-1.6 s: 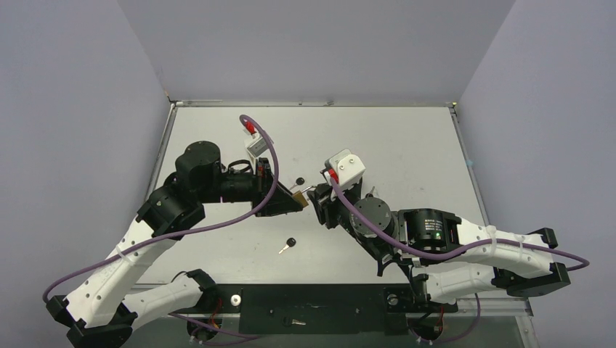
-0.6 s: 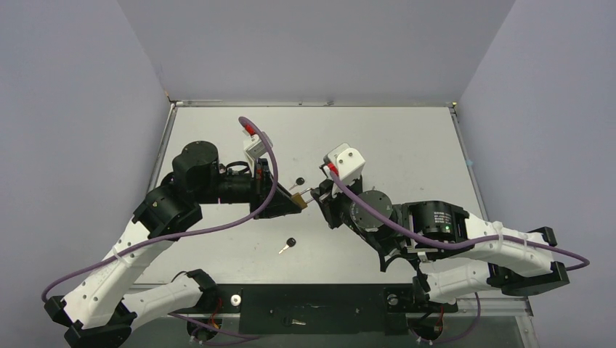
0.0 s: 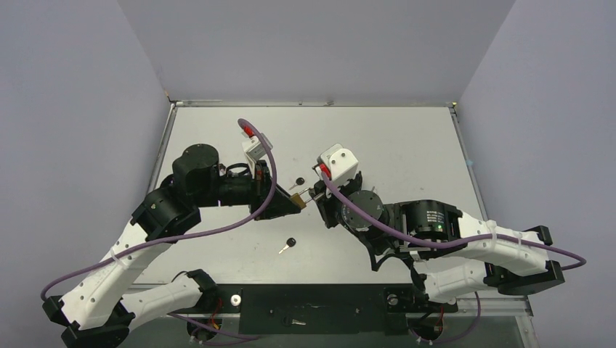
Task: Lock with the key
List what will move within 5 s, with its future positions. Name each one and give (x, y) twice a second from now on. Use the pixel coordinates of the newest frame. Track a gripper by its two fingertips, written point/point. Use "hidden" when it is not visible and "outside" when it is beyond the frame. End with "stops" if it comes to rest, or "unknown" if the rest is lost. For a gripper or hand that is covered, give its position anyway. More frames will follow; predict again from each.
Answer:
brass padlock: (301, 199) (302, 196) (303, 192) (308, 189) (312, 183) (314, 183) (306, 191) (302, 199) (298, 197) (292, 179) (300, 222)
robot's left gripper: (302, 204)/(302, 205) (304, 203)/(304, 205) (306, 197)/(307, 198) (309, 195)/(310, 196) (314, 190)/(315, 191) (320, 186)/(321, 186) (314, 196)/(315, 197) (308, 203)/(309, 204) (302, 200)/(303, 201) (290, 150)/(291, 151) (309, 220)/(309, 221)
robot's right gripper: (308, 194)/(308, 194) (308, 196)/(308, 196) (308, 190)/(308, 190) (308, 187)/(308, 187) (312, 182)/(312, 182) (318, 178)/(318, 178) (305, 184)/(305, 184) (297, 195)/(297, 195) (303, 198)/(304, 198) (312, 236)/(312, 236) (332, 186)/(347, 173)

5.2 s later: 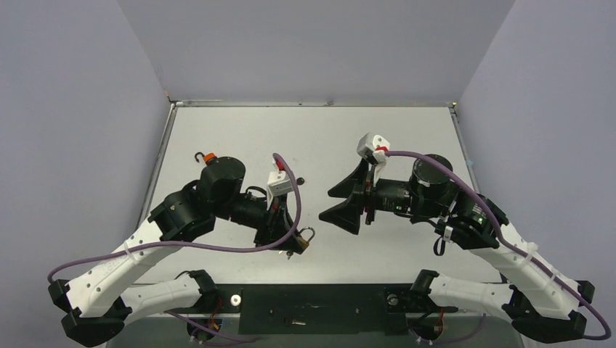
brass padlock: (302, 241) (303, 247) (304, 252) (307, 224) (311, 193) (308, 179) (305, 169) (305, 169) (305, 171) (306, 180) (308, 184)
robot's left gripper: (305, 245)/(305, 247) (307, 255)/(306, 257) (307, 255)/(307, 257) (306, 226)/(306, 235) (302, 192)/(299, 208) (304, 174)/(301, 190) (300, 166)/(297, 181) (306, 169)/(304, 176) (311, 172)/(311, 174) (305, 181)/(306, 182) (308, 186)/(309, 187)
robot's right gripper: (319, 214)/(326, 197) (304, 247)/(306, 231) (302, 240)/(302, 240) (310, 219)/(310, 219) (318, 183)/(318, 183) (313, 167)/(313, 167) (313, 159)/(313, 159) (312, 159)/(312, 159) (317, 165)/(328, 157) (329, 172)/(346, 165) (322, 173)/(333, 168)

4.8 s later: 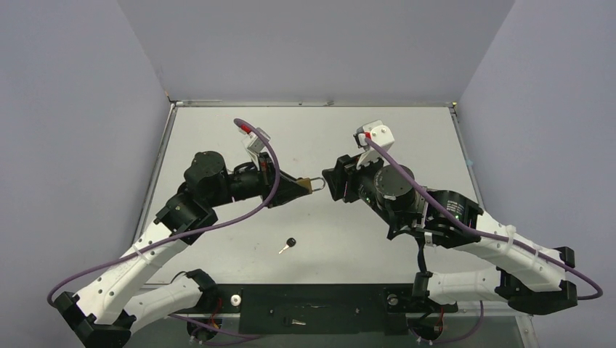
brass padlock: (308, 185) (308, 182) (308, 181) (310, 181) (313, 181) (316, 179) (320, 176) (322, 171) (321, 164) (316, 154) (311, 141)
robot's left gripper: (308, 187)/(308, 188) (308, 184)/(309, 185) (309, 183)/(310, 184) (309, 183)/(310, 184) (314, 185)/(315, 186) (318, 182)/(319, 183) (325, 179)/(326, 180) (327, 172)/(328, 172) (329, 170)/(330, 171) (328, 164)/(329, 165) (324, 137)/(324, 138)
robot's right gripper: (324, 172)/(335, 167) (321, 176)/(330, 172) (317, 179)/(323, 176) (321, 178)/(321, 178) (323, 179)/(323, 179) (325, 178)/(325, 178) (328, 174)/(328, 174) (328, 167)/(328, 167) (328, 166)/(328, 166) (323, 160)/(323, 160) (312, 143)/(312, 143)

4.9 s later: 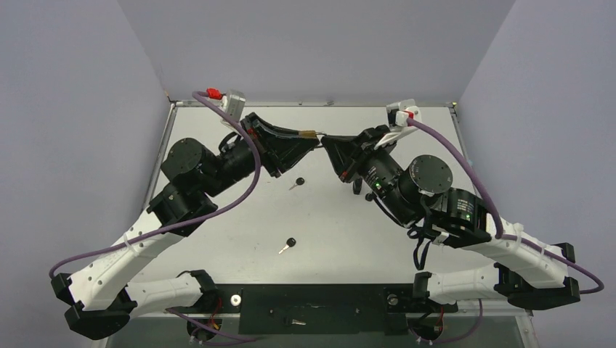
brass padlock: (311, 138) (311, 159) (311, 171) (310, 181) (310, 191) (309, 193) (309, 195) (308, 195) (308, 195) (311, 191) (311, 189)
robot's left gripper: (324, 140)/(325, 141) (350, 162)/(351, 163) (320, 172)/(321, 173) (319, 191)/(320, 192) (320, 200)/(321, 201) (320, 206)/(320, 207) (318, 204)/(318, 205) (317, 206)/(317, 207) (317, 204)/(318, 205) (313, 194)/(315, 195) (308, 190)/(310, 191)
robot's right gripper: (314, 143)/(314, 143) (247, 213)/(247, 213) (318, 174)/(323, 172) (326, 177)/(334, 175) (314, 187)/(319, 185) (312, 193)/(315, 192) (316, 196)/(319, 195) (312, 196)/(312, 196) (315, 195)/(315, 195) (323, 187)/(323, 187) (325, 185)/(325, 185)

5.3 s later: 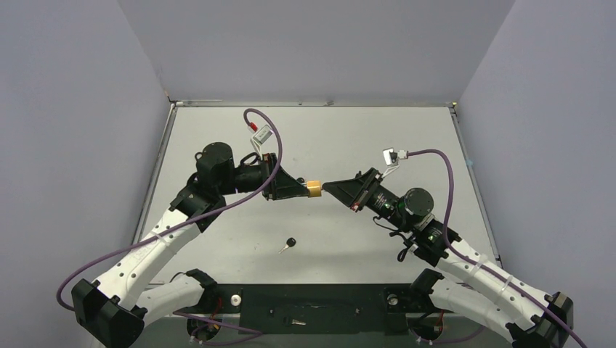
robot's left gripper: (308, 190)/(309, 190) (308, 187)/(308, 187) (308, 182)/(308, 183) (307, 186)/(307, 187) (307, 188)/(307, 188) (307, 187)/(307, 189) (298, 187)/(299, 190) (297, 181)/(298, 183) stops
robot's right gripper: (324, 184)/(324, 184) (320, 181)/(321, 181) (309, 184)/(311, 183) (311, 186)/(312, 185) (309, 187)/(311, 186) (311, 188)/(312, 188) (320, 187)/(321, 187) (314, 188)/(315, 187) (308, 190)/(309, 189) (305, 190)/(306, 189) (308, 186)/(310, 186)

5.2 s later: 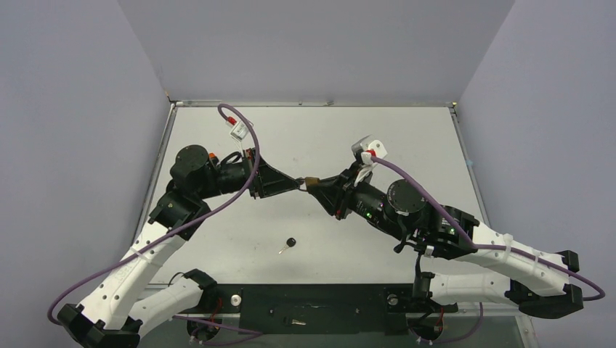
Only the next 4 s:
brass padlock: (310, 184) (312, 182) (314, 180) (315, 180) (310, 181) (305, 180) (307, 178) (311, 197) (312, 218)
robot's left gripper: (299, 183)/(300, 183) (302, 182)/(302, 182) (307, 183)/(307, 183) (309, 180)/(309, 180) (305, 182)/(305, 182) (299, 181)/(300, 181) (309, 181)/(309, 181) (318, 181)/(318, 181) (283, 157)/(287, 161)
robot's right gripper: (309, 186)/(310, 185) (308, 184)/(310, 183) (310, 183)/(311, 182) (311, 182)/(312, 181) (306, 185)/(307, 184) (299, 184)/(300, 183) (300, 174)/(301, 173) (296, 197)/(298, 197) (307, 198)/(308, 197)

